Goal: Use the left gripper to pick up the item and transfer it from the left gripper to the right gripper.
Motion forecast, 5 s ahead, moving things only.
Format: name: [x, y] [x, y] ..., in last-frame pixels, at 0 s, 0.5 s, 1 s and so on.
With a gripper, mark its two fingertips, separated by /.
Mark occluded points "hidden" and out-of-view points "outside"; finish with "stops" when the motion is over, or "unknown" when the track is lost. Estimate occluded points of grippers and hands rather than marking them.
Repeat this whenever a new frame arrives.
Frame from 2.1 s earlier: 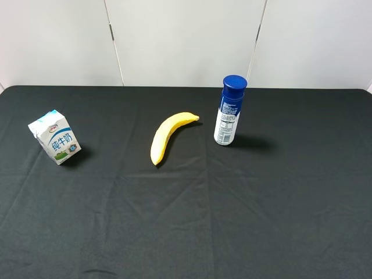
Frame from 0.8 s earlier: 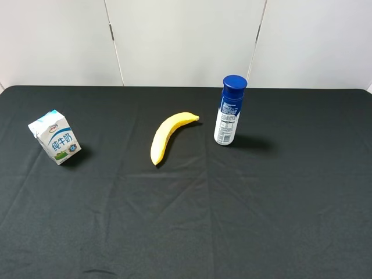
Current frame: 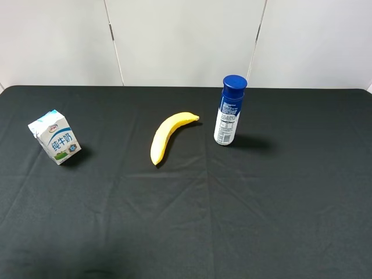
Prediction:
white milk carton: [55, 137] [55, 137] [55, 137] [55, 137] [55, 137] [56, 138] [56, 138] [53, 133] [42, 111] [42, 92] [73, 92]
left gripper: outside outside [40, 132]/[13, 120] [63, 136]/[34, 123] [78, 142]/[47, 127] [74, 141]/[48, 128] [65, 141]/[51, 129] [62, 136]/[48, 125] [52, 113]/[38, 104] [52, 93]/[35, 87] [81, 90]/[62, 87]

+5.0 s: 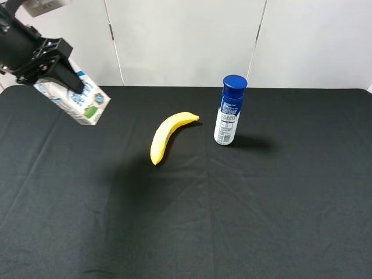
white milk carton: [73, 92] [118, 99] [154, 106] [165, 119] [166, 120] [168, 117] [170, 112] [172, 108] stops
left gripper: [81, 90]/[62, 87] [126, 97]/[107, 94] [161, 104]/[141, 102] [171, 115]/[151, 113] [172, 116]/[152, 114] [174, 112]/[154, 111] [177, 106]/[156, 107] [180, 101]/[159, 104] stops
right gripper: outside outside outside outside [342, 150]/[365, 92] [253, 149]/[283, 88] [186, 151]/[217, 85] [162, 138]/[196, 78] [153, 146]/[188, 84] [152, 148]/[186, 90] [157, 142]/[182, 99]

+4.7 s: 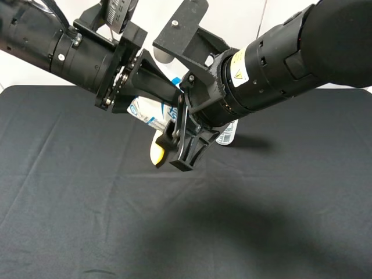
left gripper: [181, 102]/[159, 105] [181, 104]/[158, 106] [186, 92]/[153, 111] [186, 86]/[147, 111] [179, 87]/[138, 107] [143, 67]/[112, 94] [74, 53]/[45, 73] outside outside outside outside
right gripper: [157, 142]/[183, 97] [158, 141]/[182, 100] [157, 142]/[181, 102] stops

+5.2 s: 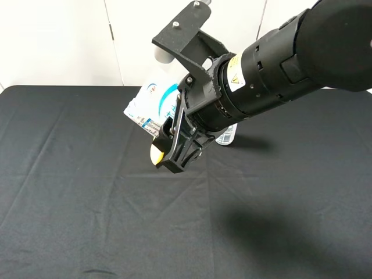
white milk carton: [170, 110] [203, 99] [250, 103] [295, 119] [327, 136] [313, 146] [305, 147] [293, 151] [282, 156] stops
right gripper: [153, 142]/[180, 103] [182, 123]/[215, 91] [226, 123]/[263, 95] [272, 139]/[311, 114] [303, 152]/[344, 133] [291, 160]/[330, 145] [284, 160]/[323, 146] [279, 158]/[318, 149] [275, 156]/[316, 153] [277, 155]/[319, 152] [291, 140]/[338, 137]

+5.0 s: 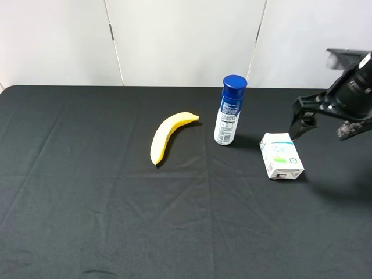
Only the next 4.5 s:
right gripper: [292, 138]/[340, 136] [310, 128]/[364, 125] [334, 143]/[369, 141] [348, 152]/[371, 150] outside outside outside outside outside outside

